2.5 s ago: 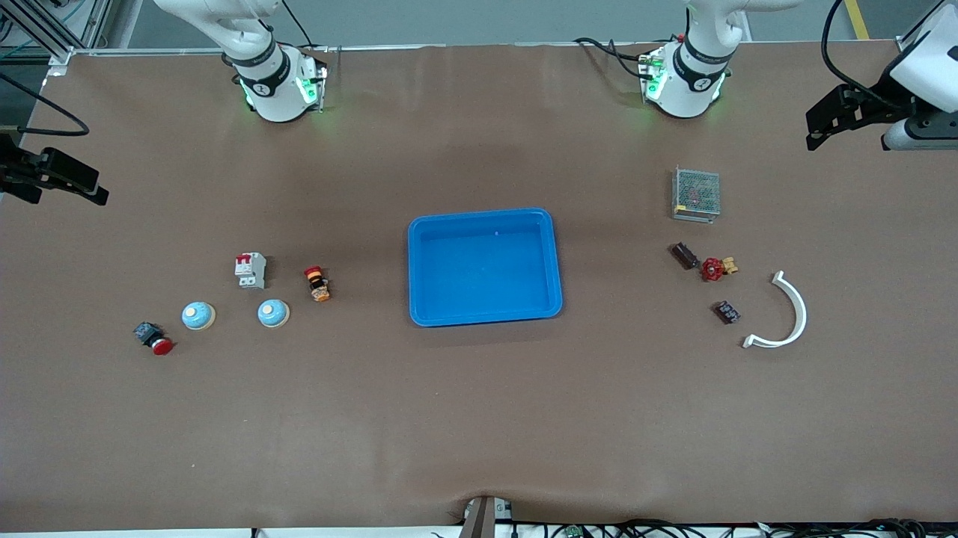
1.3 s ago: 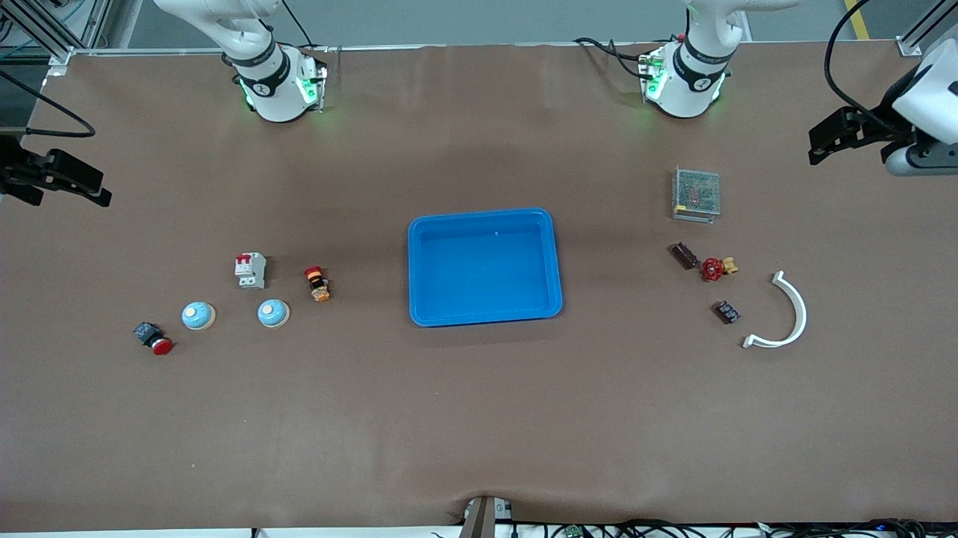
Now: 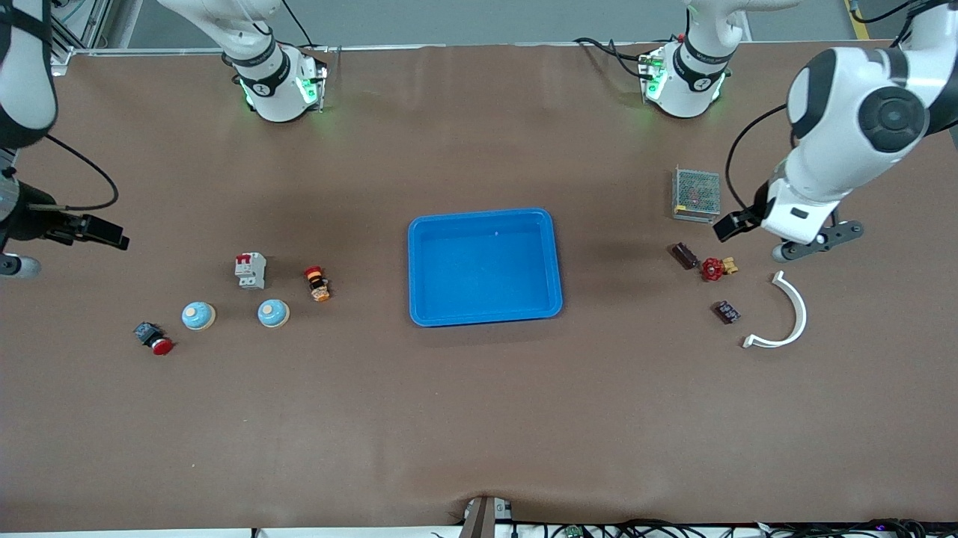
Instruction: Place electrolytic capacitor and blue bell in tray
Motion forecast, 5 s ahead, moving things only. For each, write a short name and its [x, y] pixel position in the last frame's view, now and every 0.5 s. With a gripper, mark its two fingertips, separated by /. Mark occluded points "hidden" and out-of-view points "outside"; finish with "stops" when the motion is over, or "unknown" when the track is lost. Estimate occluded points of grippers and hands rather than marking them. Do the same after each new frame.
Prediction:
light blue bell: [198, 315] [198, 315] [198, 315] [198, 315] [198, 314] [198, 313] [193, 309] [233, 304] [325, 299] [397, 296] [433, 295]
dark brown cylindrical capacitor: [684, 256] [684, 256] [684, 256] [684, 256] [684, 256] [684, 256] [684, 256] [667, 258] [627, 263] [574, 254] [542, 248]
robot's left gripper: [723, 238]/[767, 222] [694, 246]/[728, 231] [688, 257]/[713, 242] [677, 264]/[699, 248] [674, 262]/[693, 248] [673, 259]/[688, 248] [675, 257]/[684, 251] [673, 270]/[682, 262] [622, 272]/[630, 263] [569, 259]/[576, 250] [544, 249]/[551, 240]
robot's right gripper: [75, 241]/[126, 245] [118, 264]/[161, 271] [153, 293]/[190, 301] [168, 306]/[204, 314] [177, 313]/[212, 320] [186, 312]/[215, 318] [187, 301]/[211, 310] [223, 297]/[242, 318] [331, 288]/[340, 315] [401, 282]/[406, 311] [432, 284]/[439, 311]

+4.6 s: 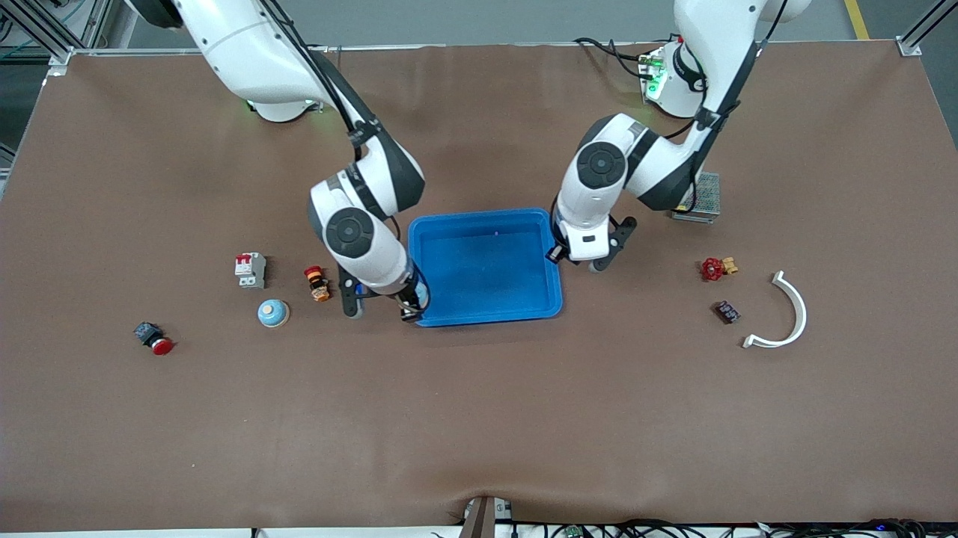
light blue bell: [413, 296] [437, 294] [445, 289] stops
dark brown cylindrical capacitor: [560, 251] [538, 248] [523, 245] stops
robot's left gripper: [559, 256]/[566, 246] [542, 249]/[549, 239] [521, 245]/[528, 235] [514, 248]/[521, 239] [508, 257]/[524, 234] [537, 270]/[560, 238] [637, 309]/[660, 276] [694, 315]/[721, 286] [727, 320]/[752, 295] [719, 320]/[737, 303] [718, 316]/[728, 307]
robot's right gripper: [413, 282]/[419, 310] [436, 281]/[442, 307] [444, 273]/[451, 299] [447, 272]/[454, 298] [438, 263]/[451, 299] [380, 288]/[408, 318] [294, 325]/[331, 346] [251, 326]/[290, 338] [238, 327]/[278, 331] [244, 322]/[283, 324] [248, 314]/[286, 316]

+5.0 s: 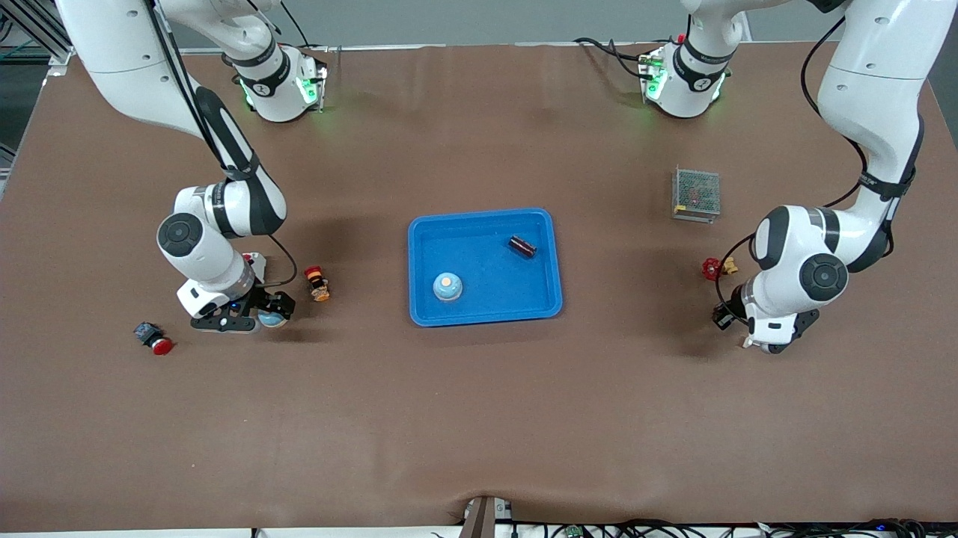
light blue bell: [272, 312] [272, 312] [272, 312] [272, 312] [278, 310] [301, 303] [359, 286] [394, 266] [428, 246] [436, 250] [439, 249]
short black capacitor: [726, 312] [708, 321] [660, 325] [620, 320] [583, 306] [548, 291] [527, 285] stops
robot's left gripper: [718, 316]/[728, 307] [701, 325]/[711, 315] [652, 328]/[660, 317] [608, 321]/[616, 309] [580, 309]/[587, 297] [543, 289]/[549, 277] [521, 288]/[528, 277] [525, 286]/[532, 274] [523, 305]/[539, 275] [529, 319]/[552, 284] [595, 325]/[624, 291]
robot's right gripper: [248, 314]/[286, 316] [249, 314]/[287, 315] [250, 312]/[287, 314] [256, 313]/[284, 315] [258, 304]/[282, 311] [288, 297]/[307, 315] [357, 274]/[367, 299] [401, 247]/[408, 272] [427, 229]/[434, 252] [430, 238]/[437, 260] [433, 237]/[440, 259]

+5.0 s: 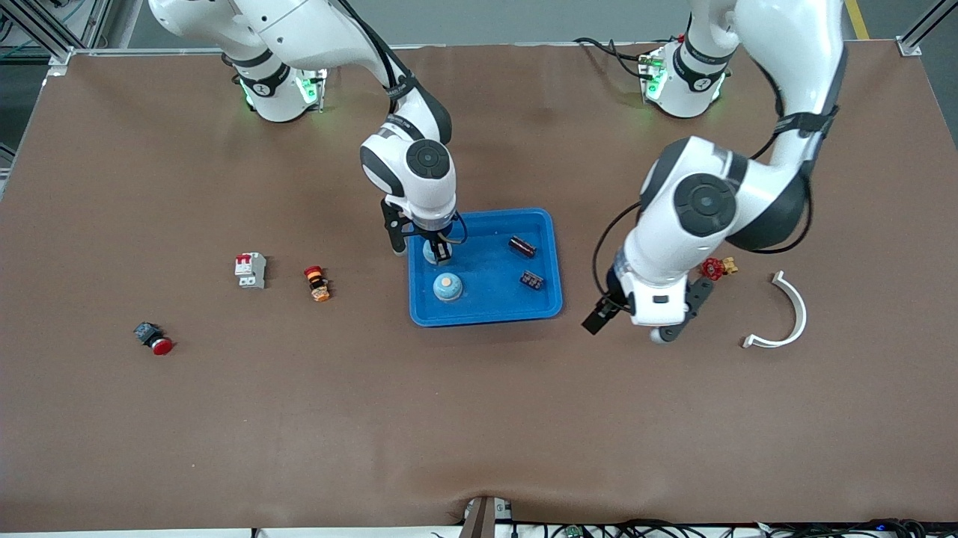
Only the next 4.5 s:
robot's left gripper: [591, 325]/[620, 291] [644, 315]/[682, 286] [678, 312]/[720, 288] [725, 306]/[774, 290] [774, 291]/[828, 282] [808, 236]/[871, 234] [811, 191]/[876, 189] [805, 178]/[869, 178] stops
robot's right gripper: [433, 237]/[440, 259] [437, 235]/[445, 257] [418, 236]/[432, 270] [369, 261]/[394, 293] [275, 300]/[307, 326] [176, 311]/[216, 325] [90, 268]/[142, 274] outside/[60, 204] outside/[32, 193] outside/[65, 200]

